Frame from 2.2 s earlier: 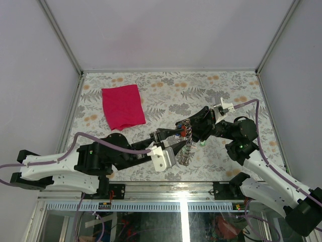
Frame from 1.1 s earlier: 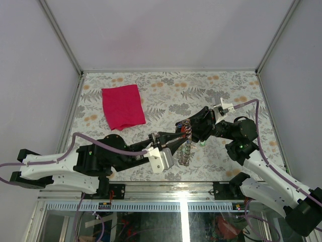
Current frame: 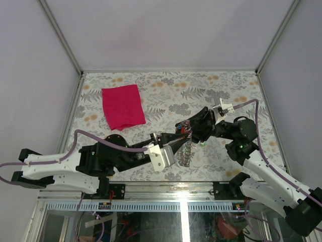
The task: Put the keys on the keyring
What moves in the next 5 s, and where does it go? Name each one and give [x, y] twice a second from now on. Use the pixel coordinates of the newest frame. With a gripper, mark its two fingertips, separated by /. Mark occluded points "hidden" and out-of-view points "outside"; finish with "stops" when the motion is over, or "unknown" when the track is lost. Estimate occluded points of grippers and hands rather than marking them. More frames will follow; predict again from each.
large metal keyring with clips and key tags: [185, 143] [184, 145] [180, 140] [177, 140] [178, 149] [179, 149] [180, 148] [181, 149] [181, 149] [181, 150] [181, 152]
robot's left gripper: [190, 136]/[191, 138] [186, 136]/[186, 137] [174, 121]/[174, 121] [179, 131]/[179, 131] [181, 135]/[181, 135] [181, 135]/[181, 136] [181, 135]/[181, 136] [182, 136]/[182, 137] stops
robot's right gripper: [176, 131]/[176, 125] [177, 132]/[177, 125] [186, 132]/[188, 123] [188, 134]/[188, 130] [185, 137]/[185, 135] [183, 137]/[183, 134] stops

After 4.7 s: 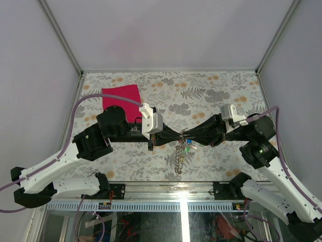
large metal keyring with clips and key tags: [180, 151] [183, 154] [182, 151] [182, 152] [184, 153] [181, 152] [179, 150] [178, 148] [178, 142] stops
robot's left gripper: [183, 138]/[183, 138] [183, 139]/[183, 139] [184, 139]/[184, 139] [184, 138]/[184, 138] [184, 137]/[184, 137] [183, 132]/[183, 133] [182, 128]/[182, 130] [181, 128]/[181, 129] stops
robot's right gripper: [183, 135]/[183, 132] [183, 137]/[183, 132] [183, 136]/[183, 133] [184, 137]/[184, 133] [184, 137]/[184, 137] [185, 134]/[185, 134] [184, 133]/[184, 133] [184, 130]/[184, 130] [185, 125]/[185, 125] [186, 125]/[187, 121] [189, 126]/[189, 124]

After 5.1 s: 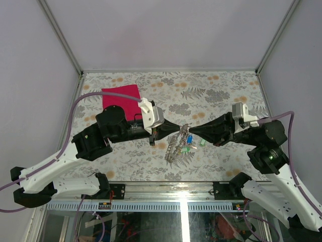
large metal keyring with clips and key tags: [177, 143] [177, 145] [178, 144] [180, 144] [180, 145] [182, 144] [183, 144] [185, 144] [187, 148] [183, 146] [184, 152]
robot's left gripper: [180, 128]/[181, 128] [181, 128]/[181, 128] [181, 128]/[181, 128] [181, 128]/[181, 128] [181, 128]/[181, 128] [176, 124]/[178, 131] [180, 127]/[181, 134] [182, 125]/[183, 132] [185, 128]/[185, 130] [185, 131]/[185, 131] [180, 138]/[181, 138]
robot's right gripper: [189, 129]/[189, 128] [184, 132]/[184, 132] [185, 131]/[185, 126] [183, 129]/[183, 125] [182, 128]/[182, 128] [186, 129]/[186, 129] [186, 127]/[186, 127] [186, 128]/[186, 128] [186, 129]/[186, 129] [189, 132]/[189, 126] [188, 134]/[189, 128]

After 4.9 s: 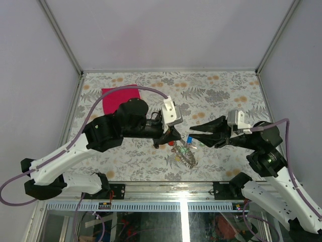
large metal keyring with clips and key tags: [184, 152] [181, 151] [179, 150] [179, 144] [178, 144] [179, 146] [181, 152] [181, 156] [179, 158] stops
robot's left gripper: [181, 137]/[181, 137] [176, 140]/[176, 140] [174, 138]/[174, 139] [174, 131]/[174, 131] [177, 128]/[177, 128] [176, 131]/[176, 131] [177, 139]/[177, 139] [180, 143]/[180, 143] stops
robot's right gripper: [189, 133]/[190, 127] [183, 138]/[184, 134] [183, 139]/[184, 136] [181, 138]/[181, 136] [178, 141]/[178, 137] [183, 137]/[183, 132] [186, 139]/[186, 132] [182, 143]/[182, 137] [180, 142]/[180, 142] stops

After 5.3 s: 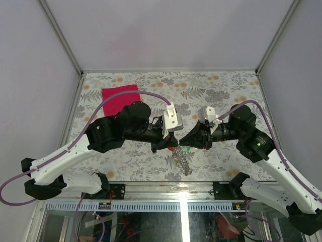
large metal keyring with clips and key tags: [181, 159] [178, 157] [177, 157] [175, 153] [178, 141] [183, 137] [186, 134] [181, 132] [177, 128] [174, 125] [171, 122]
robot's left gripper: [178, 145]/[178, 145] [179, 144]/[179, 145] [174, 138]/[175, 142] [166, 133]/[168, 137] [164, 126]/[166, 130] [167, 123]/[169, 127] [170, 121]/[172, 125] [169, 124]/[171, 128] [164, 121]/[166, 125] [158, 113]/[160, 116] [156, 111]/[163, 119]
robot's right gripper: [180, 143]/[179, 142] [179, 143]/[179, 143] [178, 142]/[178, 142] [175, 139]/[175, 139] [177, 128]/[177, 128] [184, 119]/[184, 119] [189, 118]/[189, 118] [183, 115]/[183, 115] [175, 109]/[175, 109] [171, 107]/[171, 107] [173, 104]/[173, 104]

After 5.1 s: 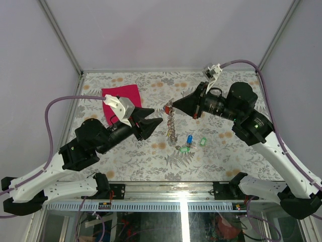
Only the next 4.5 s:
large metal keyring with clips and key tags: [171, 122] [172, 120] [175, 115] [183, 110] [186, 112] [187, 119] [187, 123] [184, 127] stops
robot's left gripper: [156, 111]/[163, 119] [154, 110]/[162, 118] [155, 110]/[163, 118] [157, 111]/[164, 118] [161, 111]/[166, 118] [167, 102]/[170, 107] [178, 105]/[180, 108] [181, 107]/[183, 111] [184, 109]/[186, 113] [185, 110]/[186, 113]
robot's right gripper: [174, 104]/[174, 104] [171, 105]/[171, 105] [181, 96]/[181, 96] [188, 90]/[188, 90] [193, 92]/[193, 92] [189, 100]/[189, 100] [187, 104]/[187, 104] [189, 107]/[189, 107] [189, 109]/[189, 109] [188, 111]/[188, 111]

